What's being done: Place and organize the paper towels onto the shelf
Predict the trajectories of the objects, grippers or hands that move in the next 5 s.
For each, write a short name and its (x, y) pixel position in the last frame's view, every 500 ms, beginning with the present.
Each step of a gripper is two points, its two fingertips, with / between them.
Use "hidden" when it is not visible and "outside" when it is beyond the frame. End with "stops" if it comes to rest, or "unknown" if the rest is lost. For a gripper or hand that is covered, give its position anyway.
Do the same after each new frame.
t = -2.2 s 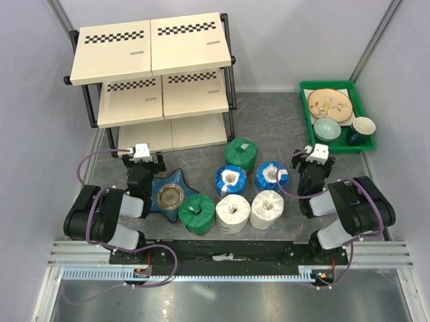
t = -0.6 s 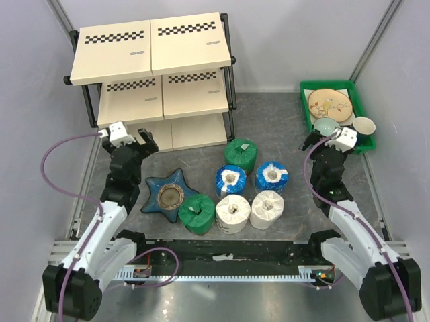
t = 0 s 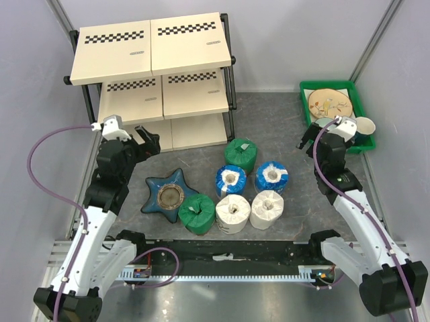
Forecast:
white paper towel roll with cartoon print: (232, 214) (232, 214) (232, 214) (232, 214) (232, 214) (232, 214) (232, 214) (232, 214) (232, 214) (230, 211) (224, 173)
robot's left gripper: (135, 143)/(157, 136) (167, 155)/(188, 155) (202, 173)/(225, 178) (209, 170)/(232, 174) (210, 173)/(232, 178) (208, 178)/(229, 184) (213, 185)/(231, 197) (213, 192)/(230, 205) (218, 197)/(233, 209) (224, 202)/(230, 208) (225, 179)/(231, 185)
robot's right gripper: (306, 136)/(329, 145) (305, 146)/(328, 156) (306, 149)/(329, 159) (303, 152)/(326, 161) (300, 156)/(323, 164) (292, 159)/(315, 165) (287, 161)/(309, 165) stops

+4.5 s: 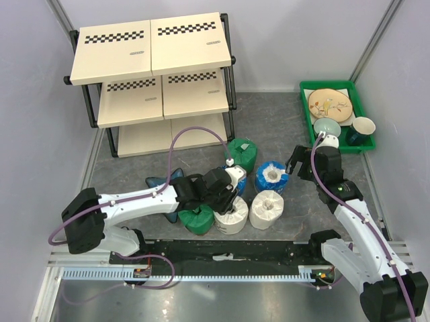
white paper towel roll with cartoon print: (231, 215) (224, 177) (198, 124) (133, 53) (126, 38) (128, 40) (108, 41) (97, 40) stops
robot's left gripper: (224, 202)/(231, 208) (226, 185)/(232, 191) (185, 119)/(196, 123) (106, 48)/(121, 46) (112, 23)/(127, 22) (110, 37)/(121, 36) (86, 41)/(96, 38) (77, 42)/(86, 38) (79, 39)/(88, 35) stops

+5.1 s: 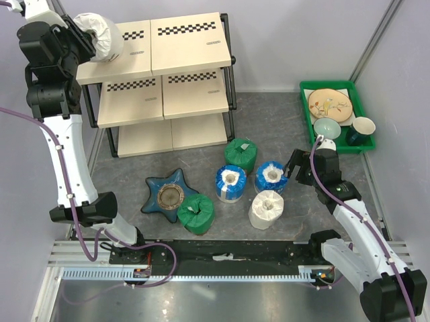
white paper towel roll with cartoon print: (99, 38) (100, 39) (101, 39) (102, 38) (103, 37) (103, 35) (104, 33) (106, 29) stops
robot's left gripper: (79, 39)/(88, 35) (81, 42)/(90, 38) (79, 42)/(93, 36) (79, 42)/(94, 36) (79, 40)/(96, 33) (77, 36)/(95, 29) (76, 32)/(94, 26) (76, 29)/(94, 23) (77, 30)/(94, 23) (75, 46)/(94, 38) (99, 84)/(118, 78)

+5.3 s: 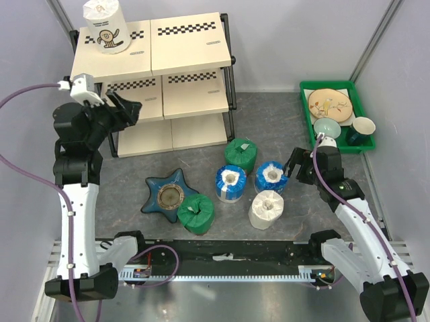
plain white paper towel roll: (267, 209) (267, 209) (267, 209) (267, 209) (267, 209) (266, 209) (266, 208) (265, 195) (238, 114) (189, 53) (164, 37)
robot's left gripper: (124, 108)/(141, 103) (197, 140)/(213, 146) (231, 184)/(247, 194) (247, 197)/(264, 208) (251, 193)/(269, 203) (250, 194)/(267, 204) (255, 196)/(265, 203) (260, 187)/(268, 193) (222, 99)/(234, 102) (168, 36)/(182, 36) (140, 17)/(153, 15)
robot's right gripper: (284, 167)/(305, 173) (285, 166)/(307, 172) (295, 159)/(317, 168) (303, 152)/(326, 162) (304, 153)/(327, 163) (304, 154)/(327, 163) (305, 154)/(328, 164) (304, 157)/(328, 167) (304, 157)/(328, 166) (303, 159)/(326, 168) (303, 161)/(327, 170)

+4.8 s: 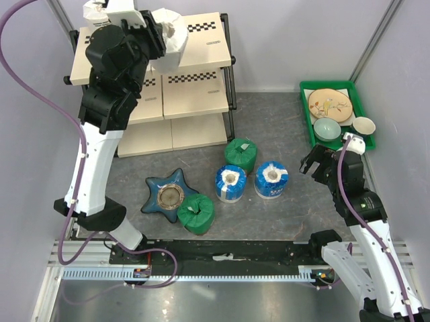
plain white paper towel roll: (167, 41) (161, 33) (158, 29) stops
robot's left gripper: (148, 26)/(161, 25) (141, 17)/(152, 15) (139, 16)/(149, 13) (141, 17)/(158, 12) (137, 18)/(157, 11) (99, 6)/outside (65, 11)/outside (75, 19)/(89, 3) (82, 16)/(93, 3) (88, 18)/(96, 9) (92, 16)/(97, 10)

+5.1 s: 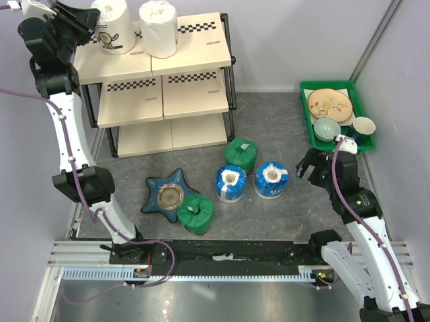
white paper towel roll with cartoon print: (113, 26) (116, 29) (119, 34) stops
robot's left gripper: (93, 16)/(98, 10) (95, 17)/(98, 13) (98, 19)/(101, 15) (101, 19)/(103, 15) (104, 20)/(108, 14) (102, 25)/(110, 12) (69, 28)/(79, 12) (82, 77)/(97, 65) (163, 124)/(181, 122) (197, 154)/(218, 156) (202, 169)/(223, 172)

